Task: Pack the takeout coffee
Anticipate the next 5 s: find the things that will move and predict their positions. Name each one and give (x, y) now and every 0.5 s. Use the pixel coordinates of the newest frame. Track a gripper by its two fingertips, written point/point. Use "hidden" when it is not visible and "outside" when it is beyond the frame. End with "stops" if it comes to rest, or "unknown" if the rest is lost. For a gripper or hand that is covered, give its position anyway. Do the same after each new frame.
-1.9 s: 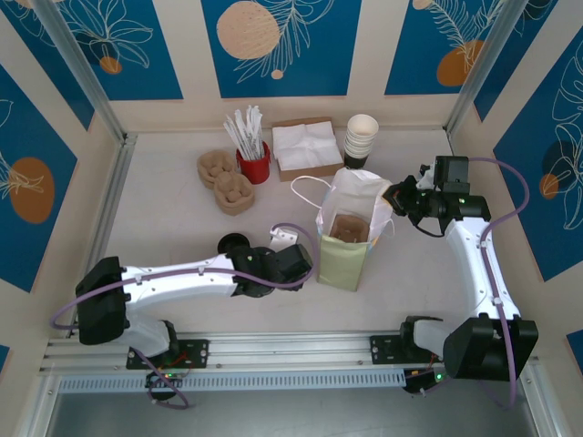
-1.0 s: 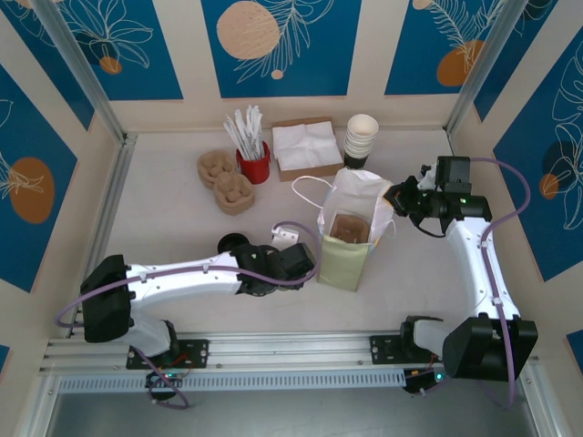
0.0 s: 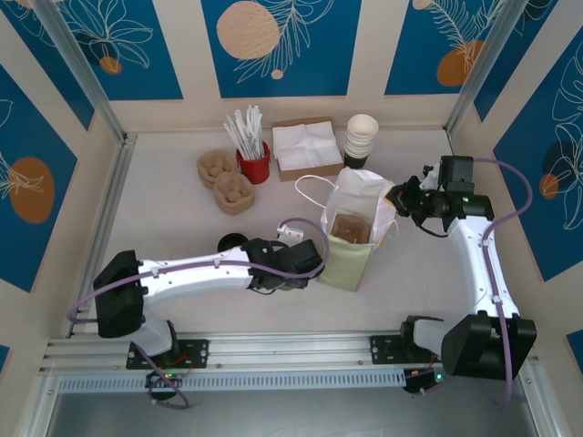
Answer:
green and white paper bag: (353, 229) (353, 229) (353, 231) (342, 233) (332, 234) (329, 236) stops
green coffee cup with black lid: (291, 269) (291, 269) (295, 251) (310, 218) (324, 193) (334, 202) (338, 206) (339, 207) (333, 215) (332, 218) (328, 217)
brown pulp cup carrier: (349, 237) (350, 238) (353, 239) (341, 240) (331, 241) (328, 241) (329, 240) (329, 240) (328, 240) stops
robot's left gripper: (273, 263)/(300, 270) (274, 263)/(299, 270) (274, 242)/(301, 249) (269, 195)/(300, 204) (300, 186)/(331, 198) (305, 189)/(334, 199) (320, 192)/(345, 203) (323, 193)/(347, 207) (316, 202)/(339, 217) stops
robot's right gripper: (387, 197)/(387, 198) (386, 197)/(387, 198) (387, 197)/(388, 198) (384, 203)/(384, 204) (367, 204)/(367, 205) (364, 200)/(369, 211) (381, 169)/(391, 179) (364, 173)/(376, 177) (349, 179)/(361, 174) (336, 185)/(346, 178) (332, 175)/(332, 175)

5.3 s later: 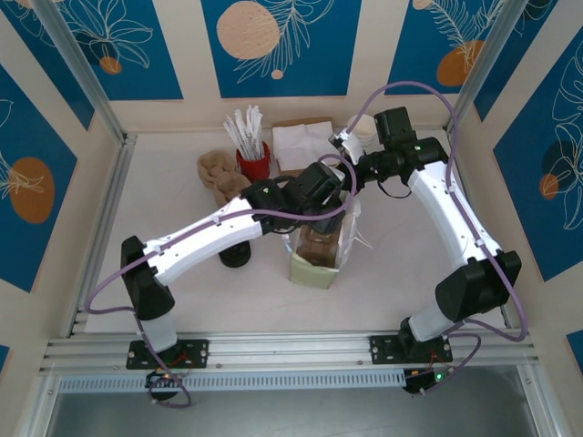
green and white paper bag: (322, 231) (318, 229) (314, 225) (312, 220) (311, 217) (309, 215) (308, 212) (308, 211) (308, 210) (309, 207) (309, 202)
green coffee cup with black lid: (325, 217) (323, 214) (320, 211) (319, 208) (318, 206) (318, 205) (317, 203) (317, 202) (317, 201) (317, 198) (317, 193)
brown pulp cup carrier: (320, 239) (316, 238) (310, 236) (306, 233) (306, 230) (307, 227) (307, 225) (308, 225) (308, 224) (309, 218) (309, 209)
robot's left gripper: (311, 200)/(334, 214) (306, 199)/(329, 213) (307, 198)/(330, 212) (299, 199)/(322, 212) (299, 195)/(324, 208) (297, 192)/(322, 203) (298, 192)/(323, 202) (300, 190)/(325, 200) (300, 189)/(324, 199) (294, 188)/(318, 198) (300, 188)/(324, 197)
robot's right gripper: (325, 179)/(325, 179) (321, 179)/(321, 179) (323, 175)/(323, 175) (323, 174)/(323, 173) (323, 170)/(323, 169) (325, 167)/(326, 167) (327, 166)/(327, 166) (329, 164)/(329, 164) (330, 163)/(330, 163) (329, 165)/(330, 165) (329, 159)/(330, 159)

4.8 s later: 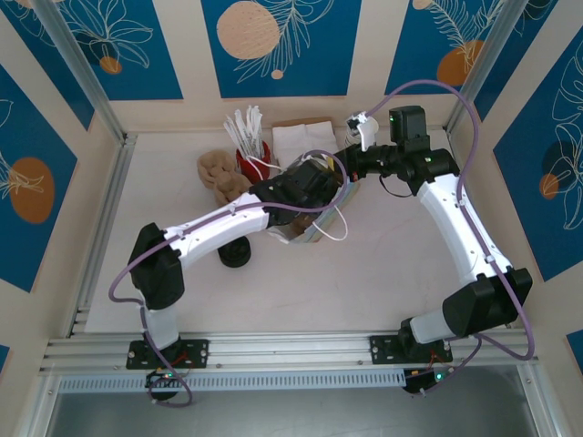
green and white paper bag: (310, 202) (309, 201) (294, 209) (288, 218) (289, 218) (289, 218) (287, 215) (288, 212) (289, 209) (291, 205) (293, 203)
green coffee cup with black lid: (319, 194) (315, 192) (305, 198) (301, 206) (301, 207) (299, 207) (298, 208) (298, 208) (297, 207) (297, 203) (296, 199)
brown pulp cup carrier: (310, 208) (308, 210) (293, 220) (288, 228) (289, 228) (288, 228) (286, 229) (286, 227) (285, 225) (288, 220) hidden
robot's left gripper: (299, 189)/(323, 198) (297, 188)/(321, 198) (280, 193)/(305, 204) (282, 199)/(306, 209) (282, 199)/(307, 208) (280, 201)/(304, 210) (276, 204)/(300, 213) (277, 204)/(300, 213) (278, 200)/(301, 209) (281, 197)/(303, 205) (281, 196)/(304, 203)
robot's right gripper: (328, 160)/(328, 160) (327, 157)/(327, 157) (312, 163)/(313, 163) (310, 174)/(311, 174) (310, 173)/(310, 173) (309, 171)/(309, 170) (305, 169)/(305, 169) (304, 168)/(304, 168) (305, 167)/(305, 167) (310, 160)/(314, 160) (328, 144)/(337, 146)

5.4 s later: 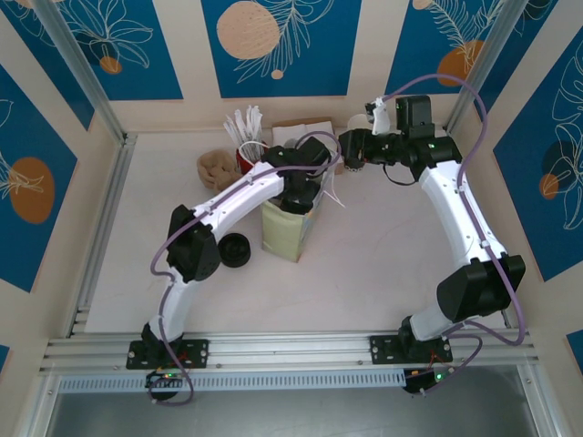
green and white paper bag: (294, 202) (293, 201) (293, 199) (293, 198) (292, 196) (292, 195) (295, 193) (300, 191) (309, 192) (312, 197) (311, 208)
green coffee cup with black lid: (296, 197) (295, 196) (295, 195) (295, 193) (295, 192) (294, 190) (293, 190) (295, 190) (306, 191) (311, 195) (308, 205)
brown pulp cup carrier: hidden hidden hidden hidden hidden hidden hidden (297, 206) (306, 205) (312, 209) (310, 220)
robot's left gripper: (286, 194)/(307, 199) (285, 195)/(306, 198) (286, 193)/(306, 195) (288, 189)/(308, 192) (286, 187)/(311, 188) (283, 187)/(312, 188) (280, 182)/(311, 182) (286, 180)/(315, 178) (302, 182)/(326, 178) (317, 167)/(338, 161) (326, 138)/(341, 133)
robot's right gripper: (336, 145)/(348, 147) (330, 157)/(343, 160) (322, 170)/(334, 171) (319, 167)/(332, 168) (317, 164)/(330, 166) (316, 166)/(328, 167) (326, 167)/(328, 167) (328, 165)/(329, 165) (332, 166)/(332, 166) (336, 164)/(336, 165) (330, 186)/(331, 186)

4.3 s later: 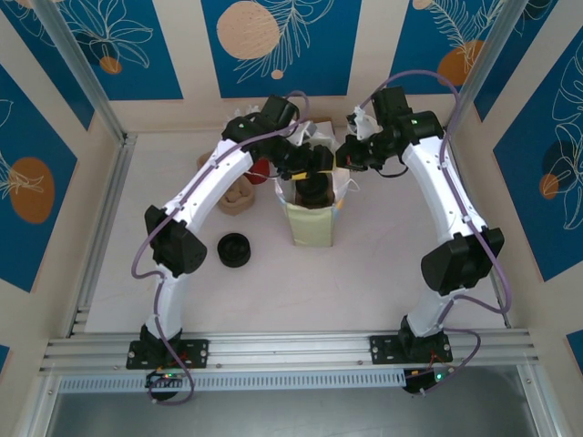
green and white paper bag: (312, 192) (311, 203) (310, 215) (309, 224) (305, 224) (302, 218) stops
green coffee cup with black lid: (312, 190) (309, 201) (307, 212) (299, 220) (296, 220) (297, 217) (302, 217) stops
brown pulp cup carrier: (312, 204) (311, 215) (309, 227) (304, 238) (300, 239) (299, 232) stops
robot's left gripper: (311, 175)/(333, 170) (329, 154)/(346, 148) (281, 119)/(301, 111) (239, 137)/(263, 127) (237, 138)/(261, 128) (223, 142)/(249, 132) (219, 140)/(247, 133) (208, 138)/(238, 134) (211, 120)/(233, 114) (217, 128)/(228, 124) (225, 131)/(232, 128)
robot's right gripper: (335, 165)/(335, 165) (331, 176)/(332, 177) (331, 190)/(331, 190) (328, 201)/(329, 201) (326, 202)/(327, 202) (322, 194)/(323, 194) (318, 188)/(328, 191) (322, 163)/(339, 166) (343, 150)/(360, 153) (355, 152)/(369, 156) (353, 154)/(366, 158)

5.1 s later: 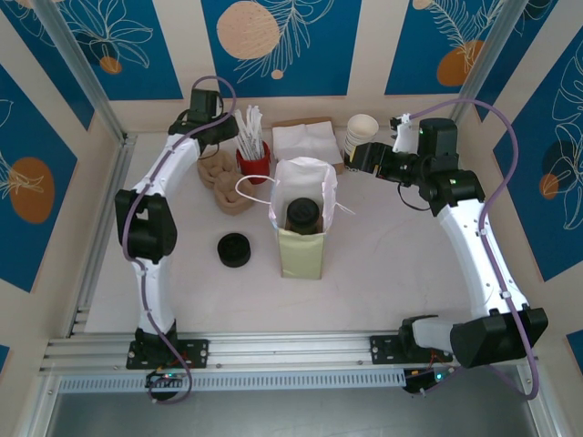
white wrapped straw: (244, 143) (244, 143) (246, 143) (242, 138) (244, 126) (265, 147) (286, 198) (289, 217) (289, 221) stops
robot's left gripper: (226, 129)/(232, 127) (230, 128)/(235, 126) (232, 128)/(233, 127) (225, 112)/(225, 112) (222, 88)/(222, 88) (243, 101)/(244, 102) (284, 156)/(285, 157) (279, 176)/(293, 185) (263, 184)/(280, 188) (268, 192)/(279, 193) (266, 190)/(267, 190)
robot's right gripper: (353, 154)/(366, 158) (353, 153)/(366, 157) (353, 152)/(366, 156) (353, 152)/(366, 157) (358, 146)/(371, 150) (364, 143)/(377, 147) (366, 141)/(378, 146) (366, 142)/(379, 147) (366, 142)/(378, 148) (363, 143)/(375, 149) (355, 145)/(367, 150)

